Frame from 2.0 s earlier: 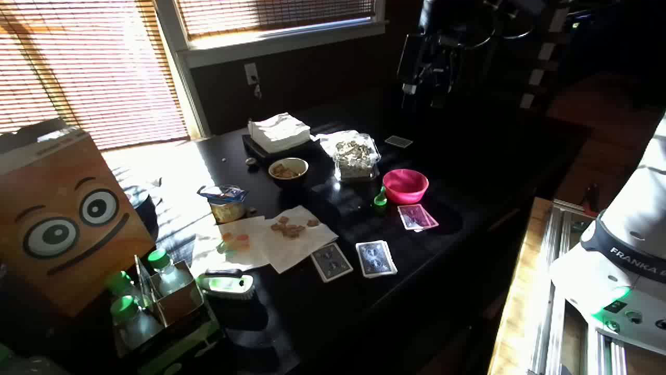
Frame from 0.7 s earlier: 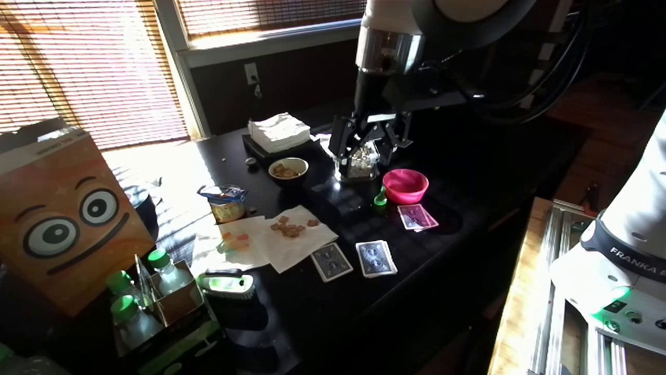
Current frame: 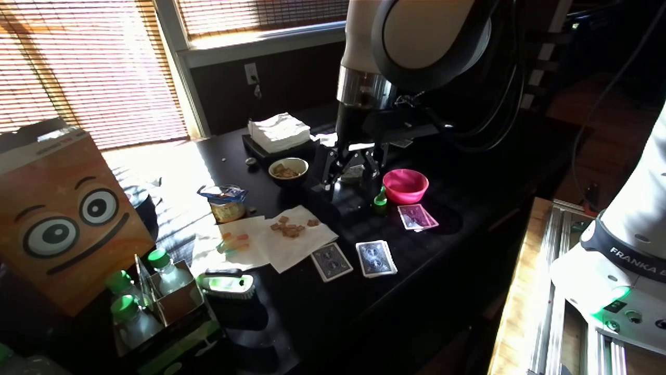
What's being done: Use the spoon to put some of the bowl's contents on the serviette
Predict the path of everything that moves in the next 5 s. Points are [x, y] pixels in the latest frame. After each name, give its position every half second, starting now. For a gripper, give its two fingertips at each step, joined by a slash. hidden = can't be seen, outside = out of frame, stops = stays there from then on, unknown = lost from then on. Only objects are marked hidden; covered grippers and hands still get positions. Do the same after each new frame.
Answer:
white serviette with cereal pieces: [295, 236] [295, 236] [295, 236] [295, 236] [295, 236] [295, 236] [295, 235] [296, 231] [303, 226] [309, 222] [315, 220]
gripper: [362, 187]/[328, 198] [362, 204]/[328, 219] [338, 223]/[310, 238] [319, 232]/[309, 238] [309, 233]/[309, 233] [309, 236]/[309, 236] [309, 236]/[309, 236] [309, 231]/[309, 231] [318, 225]/[318, 225] [325, 223]/[325, 223] [331, 221]/[331, 221]

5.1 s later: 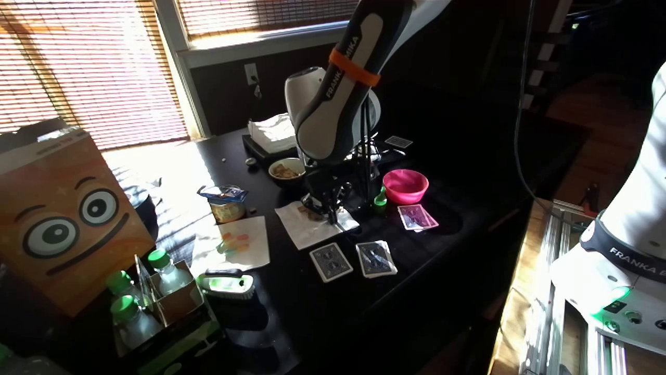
pink bowl: [405, 186] [405, 186] [405, 186] [405, 186] [405, 186] [410, 182] [420, 184] [425, 187] stops
gripper: [333, 220]/[331, 221] [353, 199]/[332, 206] [381, 182]/[347, 189] [386, 186]/[352, 191] [387, 189]/[354, 190] [387, 188]/[356, 189] [395, 180]/[364, 181] [394, 182]/[363, 181] [393, 185]/[363, 184] [385, 188]/[369, 187] [375, 191]/[369, 191]

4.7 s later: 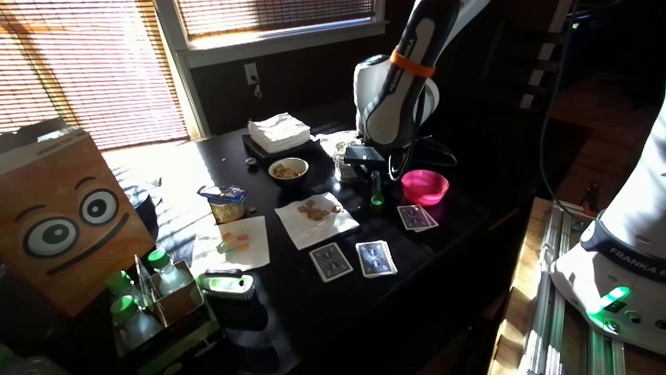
green plastic spoon: [377, 191] [367, 195] [343, 178] [318, 160] [305, 148] [300, 146] [291, 146] [291, 151] [291, 156] [291, 159] [291, 163]
gripper: [381, 188]/[370, 187] [371, 194]/[366, 193] [349, 182]/[343, 181] [309, 150]/[303, 148] [306, 150]/[300, 147] [307, 139]/[302, 137] [297, 144]/[291, 142] [296, 142]/[290, 141] [297, 144]/[291, 143] [296, 141]/[291, 141] [293, 138]/[288, 138]

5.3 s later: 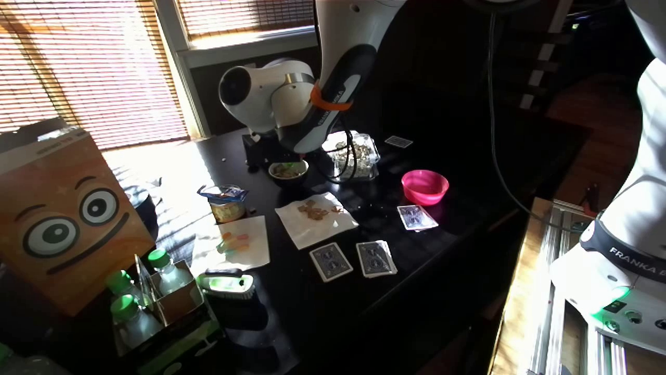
gripper: [293, 141]/[288, 141] [293, 140]/[288, 140] [294, 141]/[289, 141] [294, 143]/[289, 144] [294, 142]/[290, 142] [295, 143]/[290, 143] [294, 146]/[289, 147] [293, 147]/[288, 147] [299, 152]/[294, 153] [296, 154]/[291, 154] [297, 160]/[292, 160]

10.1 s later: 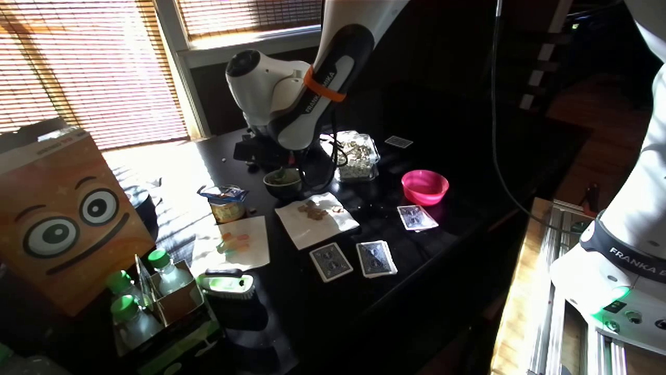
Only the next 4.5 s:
green plastic spoon: [280, 173] [281, 173] [285, 170] [290, 164] [297, 157] [306, 157] [309, 158] [295, 151] [290, 161] [290, 174]
gripper: [287, 162]/[282, 162] [286, 163]/[281, 162] [290, 160]/[284, 161] [292, 157]/[286, 158] [299, 156]/[293, 157] [309, 157]/[302, 158] [311, 158]/[305, 158] [296, 150]/[289, 150] [288, 155]/[282, 156] [285, 169]/[279, 170]

